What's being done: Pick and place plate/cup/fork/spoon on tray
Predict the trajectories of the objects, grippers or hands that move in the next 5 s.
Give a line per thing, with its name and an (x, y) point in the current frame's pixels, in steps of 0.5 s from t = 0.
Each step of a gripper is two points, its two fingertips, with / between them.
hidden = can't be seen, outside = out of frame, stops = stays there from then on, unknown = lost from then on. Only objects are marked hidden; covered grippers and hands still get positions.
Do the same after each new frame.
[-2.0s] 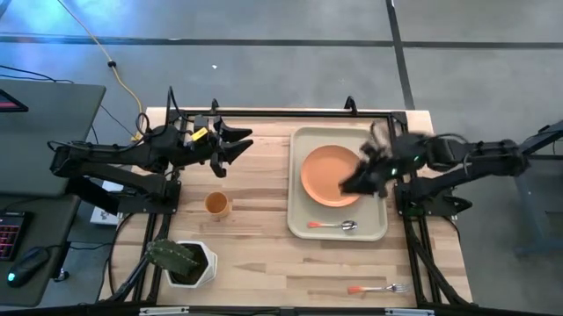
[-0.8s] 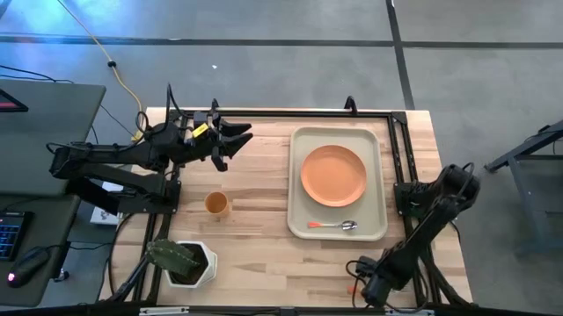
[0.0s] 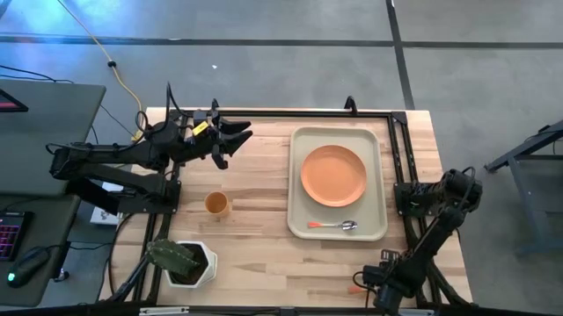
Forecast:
fork with orange handle: (377, 289) (377, 289) (374, 281) (366, 266) (346, 230) (338, 219) (337, 217) stops
robot's right gripper: (382, 290)/(383, 279) (381, 282)/(381, 280) (375, 281)/(375, 280) (374, 278)/(374, 278) (346, 231)/(346, 231) (342, 217)/(342, 217) (342, 221)/(342, 220) (340, 217)/(340, 217) stops

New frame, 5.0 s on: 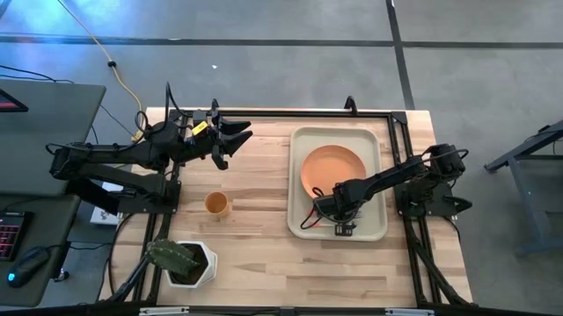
robot's left gripper: (251, 123)/(253, 131) (251, 123)/(253, 132) (251, 123)/(253, 132) (251, 123)/(253, 132) (251, 123)/(253, 132) (251, 123)/(253, 132) (251, 123)/(253, 132) (252, 125)/(253, 135) (255, 132)/(256, 141) (252, 144)/(254, 153) (219, 180)/(217, 192)
robot's right gripper: (339, 216)/(339, 215) (339, 217)/(339, 215) (338, 219)/(338, 214) (338, 220)/(338, 214) (340, 218)/(340, 211) (357, 159)/(360, 154) (352, 155)/(354, 149) (354, 161)/(355, 158) (357, 148)/(356, 143) (357, 146)/(357, 142) (357, 143)/(357, 139)

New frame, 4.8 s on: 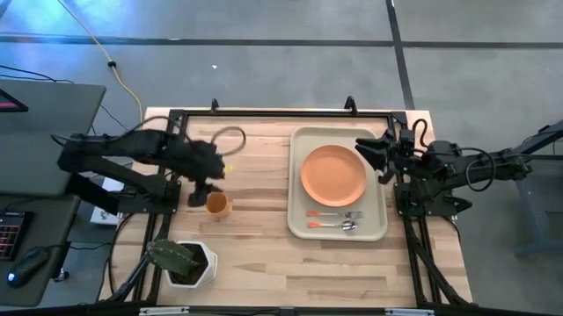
orange cup: (218, 205) (218, 205) (218, 205) (218, 206) (235, 189) (274, 146) (283, 150) (287, 140) (299, 134) (302, 136) (293, 140)
robot's left gripper: (225, 178)/(223, 189) (223, 183)/(221, 193) (220, 189)/(219, 199) (217, 193)/(216, 196) (234, 180)/(234, 180) (261, 128)/(261, 129) (271, 144)/(271, 144) (272, 141)/(272, 141) (287, 126)/(287, 126) (297, 124)/(297, 124) (293, 132)/(293, 132)
robot's right gripper: (357, 145)/(357, 140) (356, 145)/(356, 141) (354, 147)/(354, 143) (354, 148)/(354, 143) (354, 146)/(355, 142) (354, 148)/(354, 143) (353, 151)/(353, 146) (353, 151)/(353, 147) (354, 150)/(354, 145) (354, 149)/(354, 145) (346, 153)/(347, 148)

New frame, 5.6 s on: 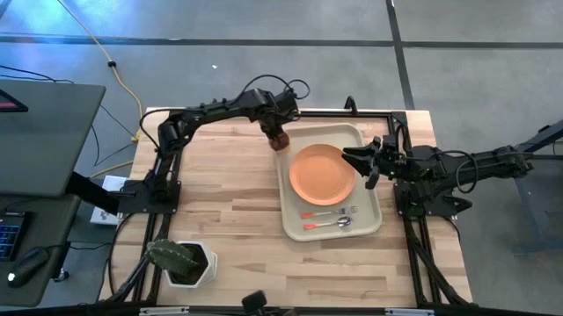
orange cup: (280, 143) (286, 133) (286, 138) (285, 140) (285, 141) (289, 138) stops
robot's left gripper: (275, 133)/(275, 133) (282, 123)/(282, 123) (282, 128)/(282, 128) (280, 130)/(281, 131) (281, 131)/(281, 132) (283, 130)/(285, 133) (284, 125)/(288, 133) (284, 112)/(289, 120) (274, 128)/(274, 128) (266, 158)/(266, 158) (272, 160)/(272, 160)

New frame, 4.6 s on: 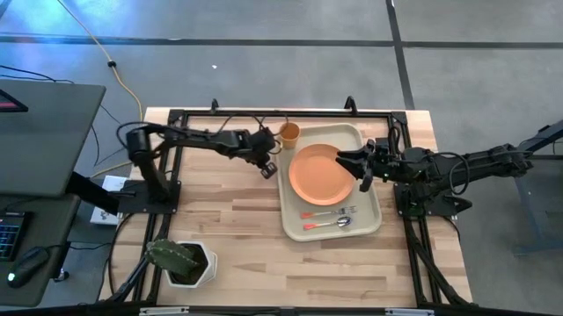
orange cup: (289, 135) (289, 135) (291, 135) (296, 133) (304, 132) stops
robot's left gripper: (268, 159)/(268, 159) (273, 159)/(273, 159) (274, 161)/(274, 161) (283, 156)/(283, 156) (284, 159)/(284, 159) (278, 137)/(278, 137) (259, 154)/(259, 154) (258, 154)/(258, 154) (254, 156)/(254, 156) (230, 166)/(230, 166) (210, 169)/(210, 169)

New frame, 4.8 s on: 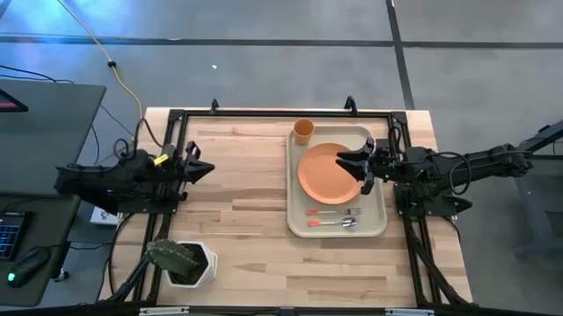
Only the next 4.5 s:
robot's left gripper: (215, 167)/(215, 167) (218, 177)/(218, 177) (222, 184)/(222, 184) stops
robot's right gripper: (337, 160)/(338, 155) (336, 162)/(337, 157) (336, 164)/(337, 159) (341, 163)/(341, 161) (378, 161)/(378, 161) (364, 178)/(364, 178) (358, 187)/(358, 187) (355, 193)/(355, 193) stops

